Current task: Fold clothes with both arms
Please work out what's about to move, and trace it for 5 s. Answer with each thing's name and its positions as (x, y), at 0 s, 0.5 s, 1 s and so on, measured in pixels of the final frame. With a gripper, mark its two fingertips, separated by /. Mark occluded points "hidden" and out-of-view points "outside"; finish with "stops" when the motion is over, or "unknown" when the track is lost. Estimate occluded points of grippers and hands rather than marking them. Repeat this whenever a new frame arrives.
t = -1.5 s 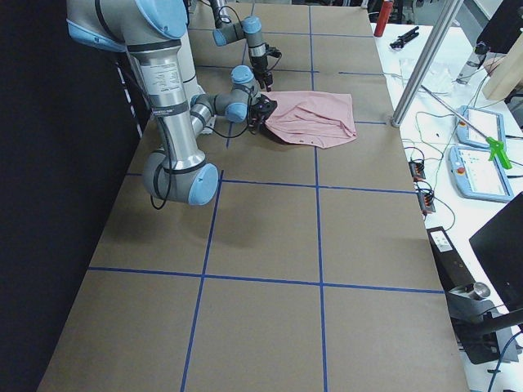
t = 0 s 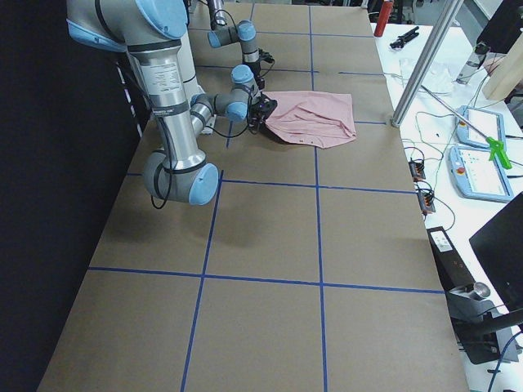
pink garment: (311, 118) (305, 119) (299, 120) (302, 121) (308, 122) stops
robot's left gripper: (255, 93)/(260, 96) (257, 95)/(257, 95) (249, 80)/(249, 80) (276, 74)/(277, 74) (310, 80)/(310, 80) (328, 85)/(328, 86) (342, 74)/(345, 78) (336, 56)/(337, 59) (332, 16)/(331, 20) outside outside
robot's right gripper: (264, 123)/(264, 124) (264, 123)/(264, 123) (256, 114)/(256, 114) (293, 108)/(292, 109) (321, 113)/(320, 114) (333, 122)/(331, 124) (358, 133)/(351, 146) (367, 151)/(362, 169) (375, 199)/(376, 222) (354, 220)/(361, 248) (318, 229)/(324, 257)

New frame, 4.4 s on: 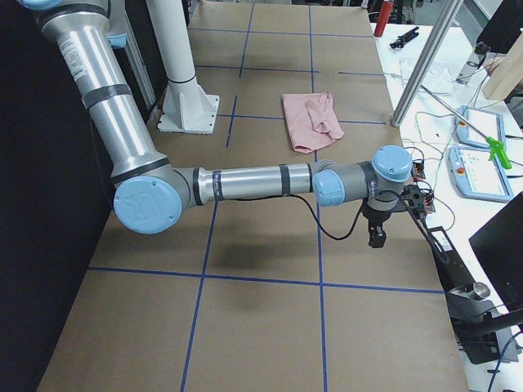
robot's right gripper: (366, 217)/(372, 243) (322, 228)/(329, 256) (315, 230)/(322, 258) (311, 234)/(316, 261) (302, 239)/(306, 267) (288, 237)/(292, 265) (284, 235)/(289, 262) (286, 234)/(290, 262) stops

